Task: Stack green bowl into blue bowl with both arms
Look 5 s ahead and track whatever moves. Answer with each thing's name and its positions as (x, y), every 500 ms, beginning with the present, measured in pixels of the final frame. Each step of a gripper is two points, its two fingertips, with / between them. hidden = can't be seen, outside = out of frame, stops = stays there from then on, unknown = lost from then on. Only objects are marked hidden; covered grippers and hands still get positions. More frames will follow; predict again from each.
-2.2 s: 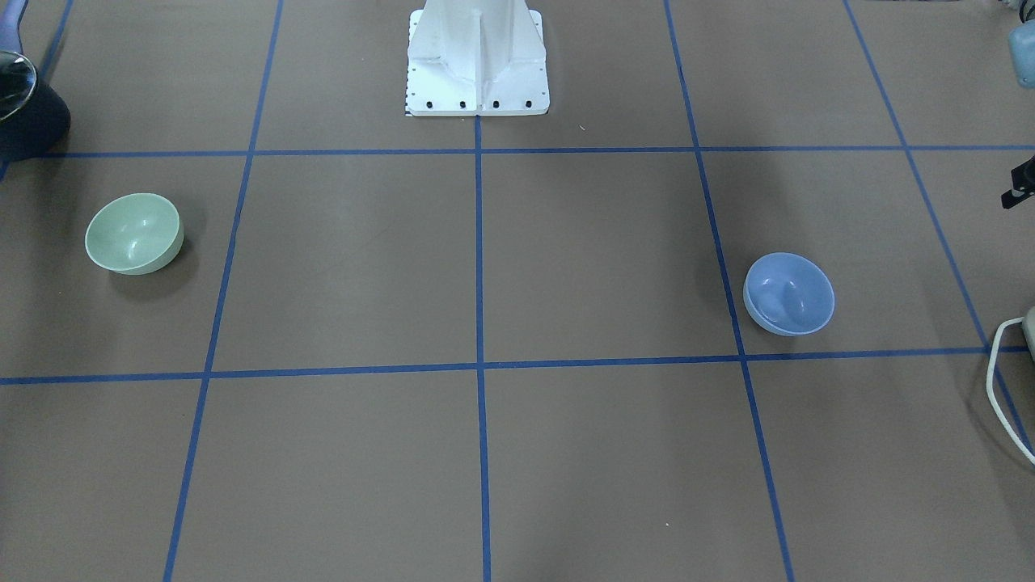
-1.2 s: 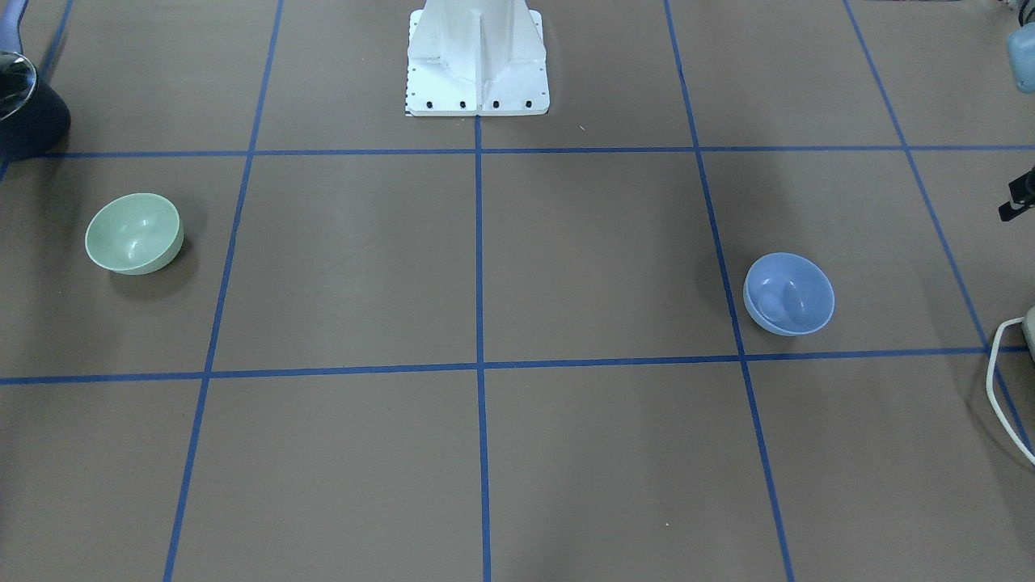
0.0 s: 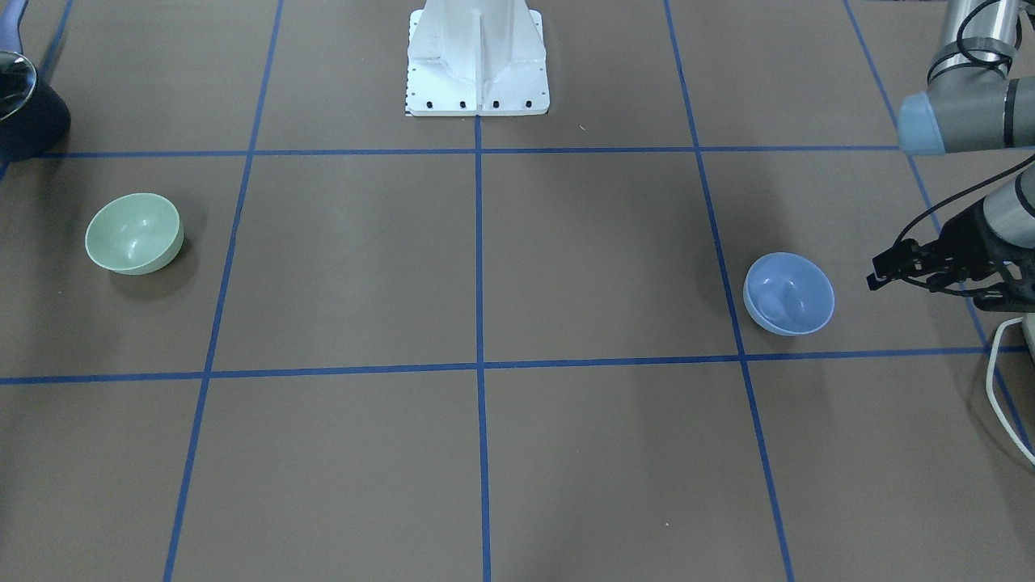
blue bowl: (789, 294) (789, 294) (789, 294) (789, 294) (788, 294) (787, 294) (783, 295) (776, 296) (764, 301) (705, 305) (630, 309)
robot's left gripper: (929, 286)/(873, 283) (881, 285)/(827, 282) (859, 284)/(811, 280) (852, 288)/(811, 285) (842, 289)/(811, 286) (833, 292)/(806, 290) (824, 295)/(804, 294) (817, 296)/(807, 295) (802, 299)/(800, 299) (773, 299)/(771, 299) (692, 299)/(690, 300)

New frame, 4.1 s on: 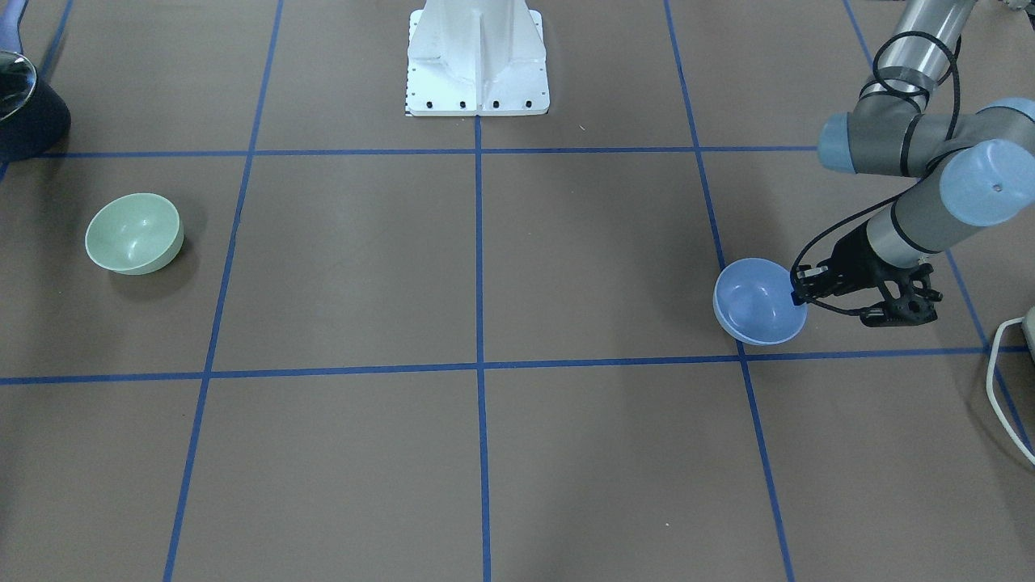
blue bowl: (760, 302) (685, 306) (611, 310) (536, 314) (509, 309) (485, 303) stops
robot's left gripper: (797, 299)/(795, 299) (758, 301)/(756, 302) (664, 297)/(662, 298) (577, 298)/(575, 299) (523, 291)/(521, 292) (520, 288)/(518, 288) (524, 286)/(515, 288) (564, 282)/(512, 291) (673, 295)/(609, 301) (776, 317)/(709, 317) (793, 320)/(726, 319)
robot's right gripper: outside outside outside outside outside outside outside outside (39, 259)/outside (73, 250)/(17, 270) (96, 241)/(44, 264)

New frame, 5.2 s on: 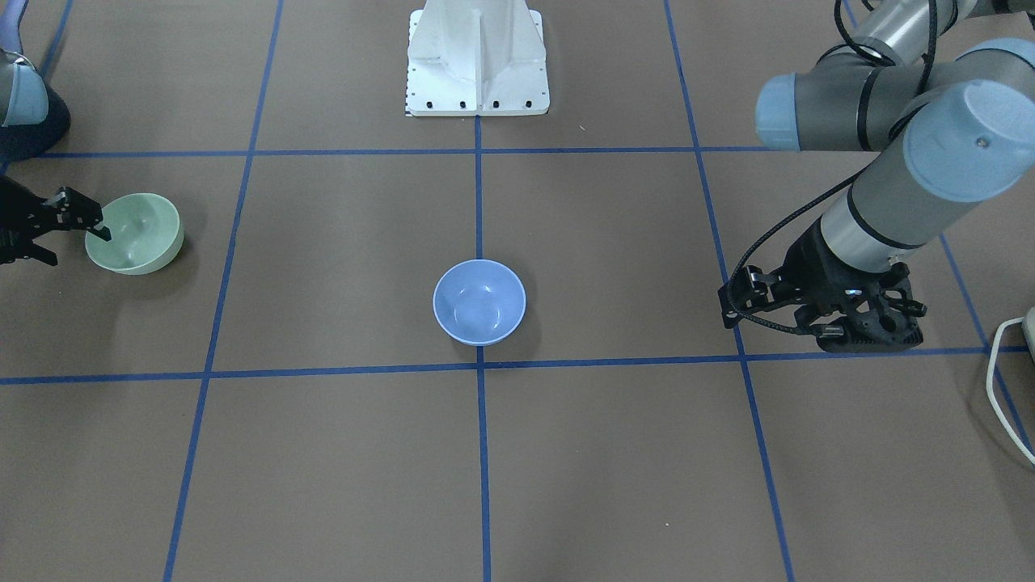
green bowl: (134, 233) (137, 233) (140, 233) (157, 241) (174, 249) (238, 260) (334, 274) (423, 287) (459, 297) (472, 297) (484, 296)
robot's left gripper: (794, 321)/(727, 320) (797, 322)/(731, 321) (798, 323)/(732, 323) (798, 324)/(732, 323) (798, 324)/(732, 323) (799, 324)/(732, 323) (799, 327)/(733, 327) (802, 333)/(738, 332) stops
robot's right gripper: (109, 239)/(59, 263) (118, 243)/(86, 259) (114, 252)/(106, 256) (115, 257)/(112, 258) (131, 265)/(128, 267) (199, 289)/(196, 290) (282, 291)/(279, 292) (382, 302)/(379, 303) (418, 312)/(415, 313) (438, 306)/(435, 307) (443, 311)/(439, 311)

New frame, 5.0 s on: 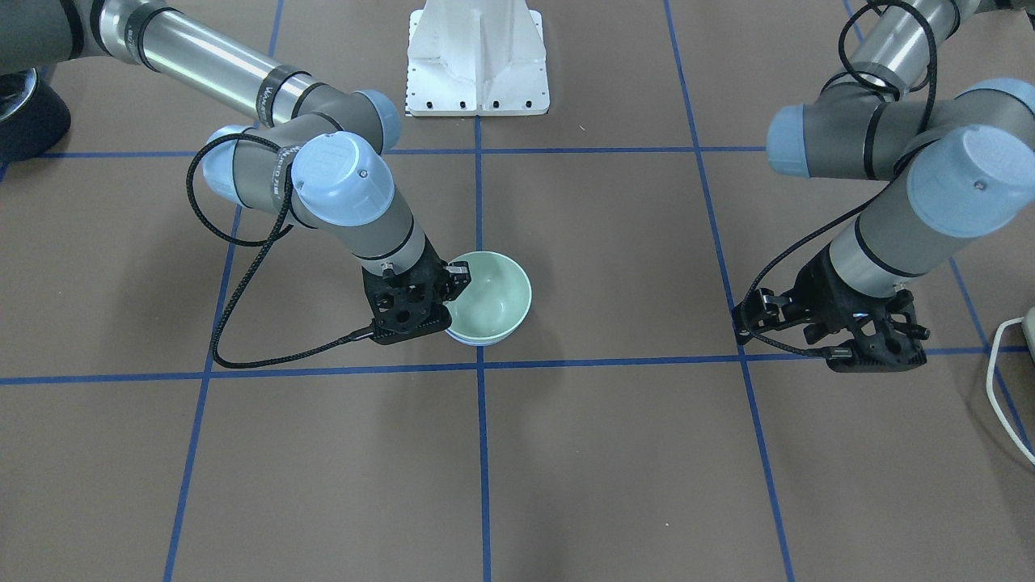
robot's left gripper: (804, 337)/(740, 337) (804, 337)/(740, 337) (804, 337)/(740, 337) (804, 337)/(740, 337) (804, 338)/(740, 338) (804, 338)/(741, 338) (804, 338)/(740, 338) (808, 340)/(743, 337) (854, 347)/(787, 340) (935, 350)/(865, 340) (1010, 339)/(938, 328)
robot's right gripper: (443, 310)/(440, 311) (444, 312)/(441, 312) (445, 311)/(442, 312) (444, 311)/(441, 312) (444, 311)/(440, 312) (459, 306)/(422, 316) (470, 299)/(411, 318) (441, 309)/(384, 335) (370, 296)/(310, 327) (196, 318)/(131, 344) (5, 313)/outside

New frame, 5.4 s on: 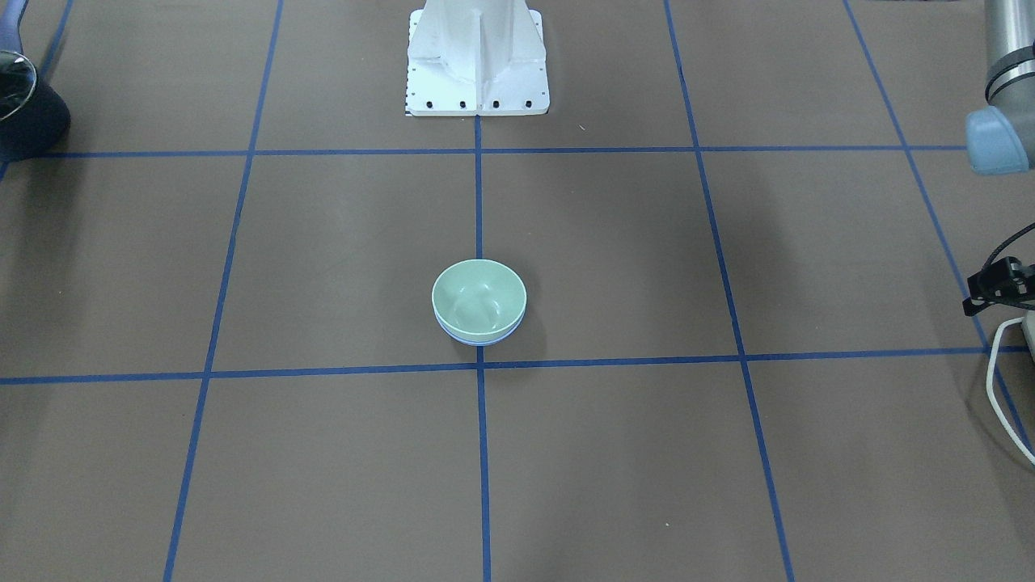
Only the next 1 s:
robot's left gripper: outside/(969, 309) outside/(993, 285) outside/(1003, 277)

